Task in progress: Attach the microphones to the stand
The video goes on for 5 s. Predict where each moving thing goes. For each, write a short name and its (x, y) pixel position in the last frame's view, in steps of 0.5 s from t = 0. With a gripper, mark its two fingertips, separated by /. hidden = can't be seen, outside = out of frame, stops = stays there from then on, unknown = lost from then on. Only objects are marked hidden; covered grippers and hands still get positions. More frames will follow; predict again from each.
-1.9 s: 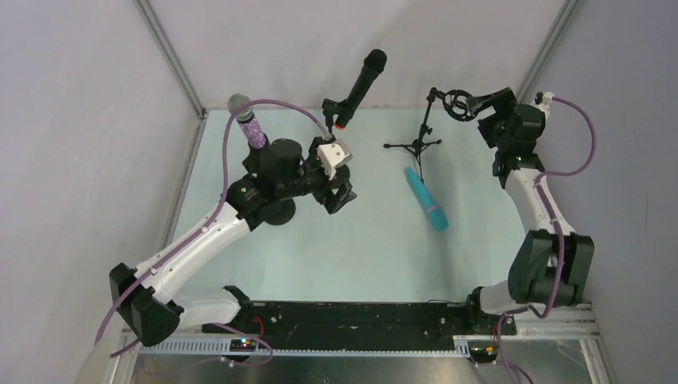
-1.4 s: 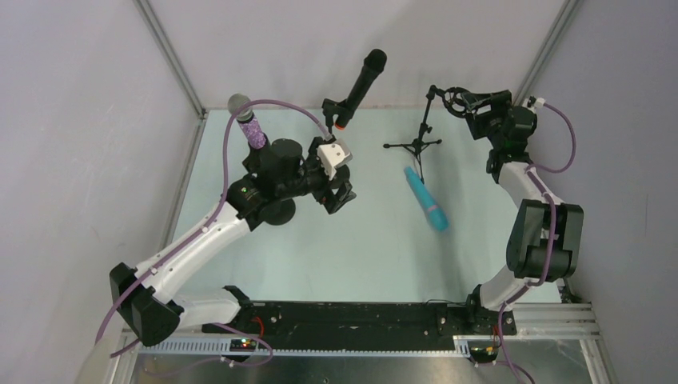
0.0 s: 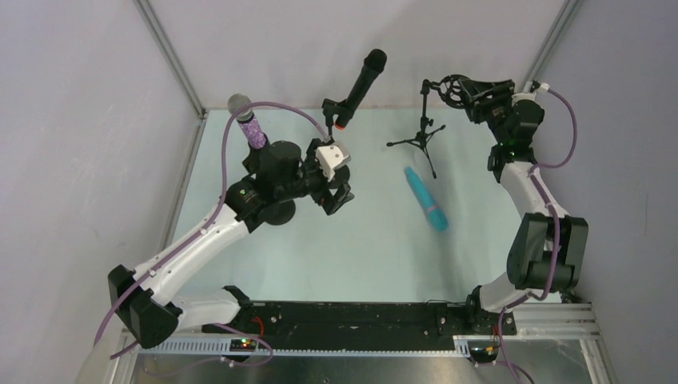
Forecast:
black tripod stand with ring mount: (430, 117) (407, 163) (384, 205) (380, 209) (378, 214) stops
robot's left gripper: (336, 167)/(354, 196) (334, 167)/(352, 196) (310, 157)/(334, 185) (305, 152)/(332, 177) (313, 154)/(338, 180) (312, 154)/(337, 180) (301, 146)/(328, 172) (294, 147)/(323, 171) (289, 147)/(318, 170) (290, 139)/(320, 162) (290, 137)/(320, 159)
robot's right gripper: (461, 79)/(461, 90) (450, 104)/(451, 114) (402, 164)/(405, 174) (398, 169)/(399, 178) (402, 171)/(403, 184) (424, 167)/(429, 189) (448, 174)/(455, 204) (426, 179)/(434, 209) (415, 182)/(421, 212) (422, 187)/(424, 216) (431, 191)/(431, 220)

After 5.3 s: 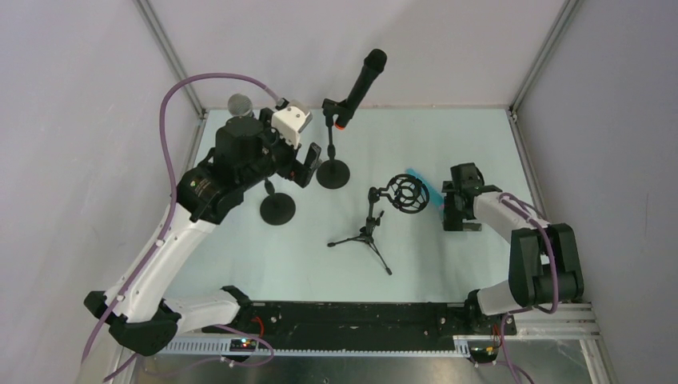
blue microphone: (433, 196) (445, 188) (456, 179) (465, 160) (472, 129) (472, 109) (471, 103) stops
robot's left gripper: (291, 137)/(320, 160) (289, 136)/(319, 158) (281, 134)/(311, 154) (273, 136)/(303, 155) (269, 137)/(299, 155) (268, 138)/(298, 156) (274, 147)/(302, 165) (270, 146)/(299, 164) (257, 144)/(288, 157) (230, 142)/(263, 143) (226, 142)/(258, 139)
robot's right gripper: (445, 193)/(445, 222) (447, 181)/(454, 208) (455, 168)/(458, 194) (459, 170)/(462, 193) (468, 153)/(472, 175) (486, 109)/(490, 133) (488, 112)/(492, 135) (477, 118)/(480, 125) (465, 117)/(475, 139) (447, 115)/(475, 126) (461, 184)/(488, 195)

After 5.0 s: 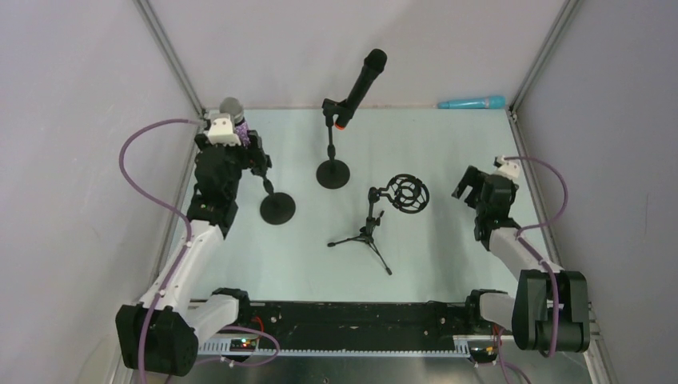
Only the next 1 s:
purple glitter microphone: (243, 130) (237, 149) (221, 131)
black round-base microphone stand: (270, 188) (267, 194) (255, 179)
robot's left gripper: (226, 141)/(258, 139) (219, 152)/(251, 148) (216, 173)/(248, 168)

